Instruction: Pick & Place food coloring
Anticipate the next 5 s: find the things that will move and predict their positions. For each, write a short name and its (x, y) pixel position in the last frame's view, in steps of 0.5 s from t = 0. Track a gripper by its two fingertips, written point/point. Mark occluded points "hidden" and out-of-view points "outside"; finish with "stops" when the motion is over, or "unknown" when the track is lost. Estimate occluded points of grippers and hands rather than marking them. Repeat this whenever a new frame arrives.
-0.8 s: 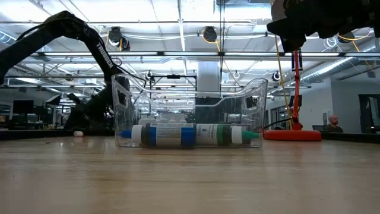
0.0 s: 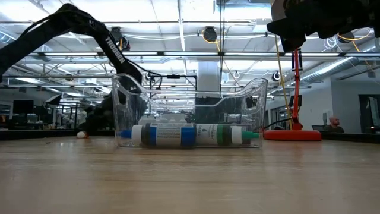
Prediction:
orange food coloring bottle: (82, 135) (82, 135) (81, 135) (82, 135) (82, 135) (89, 129) (114, 105) (154, 70) (174, 65) (185, 67) (197, 84)
robot's left gripper: (85, 140)/(86, 140) (112, 115)/(113, 115) (70, 136)/(85, 139) (65, 141)/(82, 145) (72, 142)/(85, 145) (78, 144)/(82, 145) (106, 104)/(107, 104) (153, 71)/(153, 70) (186, 74)/(186, 74) (188, 71)/(188, 71) (182, 68)/(181, 66)
robot's right gripper: (281, 7)/(268, 21) (281, 7)/(268, 21) (281, 1)/(268, 16) outside/(270, 12) outside/(270, 12) outside/(270, 12) (268, 13)/(260, 23) (216, 23)/(214, 31) (187, 51)/(187, 57) (186, 61)/(186, 66) (195, 80)/(195, 81)

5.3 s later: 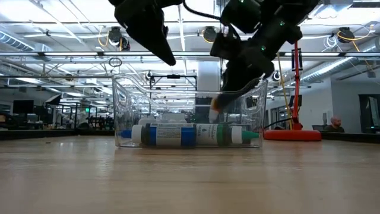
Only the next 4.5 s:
orange food coloring bottle: (214, 110) (218, 112) (227, 127) (235, 141) stops
robot's left gripper: (179, 64)/(178, 63) (169, 69)/(168, 69) (167, 60)/(166, 59) (122, 51)/(118, 46) (90, 51)/(81, 43) (79, 57)/(69, 49) (81, 60)/(72, 50) stops
robot's right gripper: (212, 104)/(211, 104) (218, 113)/(218, 114) (215, 94)/(213, 102) (262, 16)/(258, 28) (300, 30)/(293, 40) (305, 51)/(297, 58) stops

